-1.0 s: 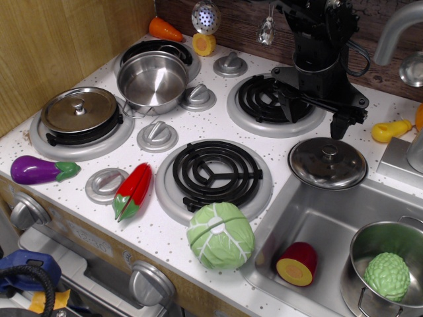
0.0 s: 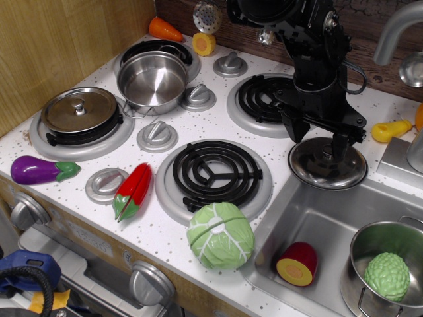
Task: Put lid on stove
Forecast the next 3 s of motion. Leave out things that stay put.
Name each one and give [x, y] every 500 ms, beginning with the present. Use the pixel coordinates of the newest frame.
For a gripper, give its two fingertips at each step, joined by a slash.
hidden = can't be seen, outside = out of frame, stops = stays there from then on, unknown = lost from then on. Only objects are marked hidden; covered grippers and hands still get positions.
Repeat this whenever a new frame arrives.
domed steel pot lid: [328, 163] [328, 163] [328, 163] [328, 164] [320, 164] [294, 137] [277, 112]
black robot gripper: [297, 143]/[338, 159] [304, 145]/[345, 160] [305, 149]/[346, 163] [312, 149]/[339, 159] [313, 150]/[330, 157] [289, 126]/[304, 133] [274, 102]/[286, 110]

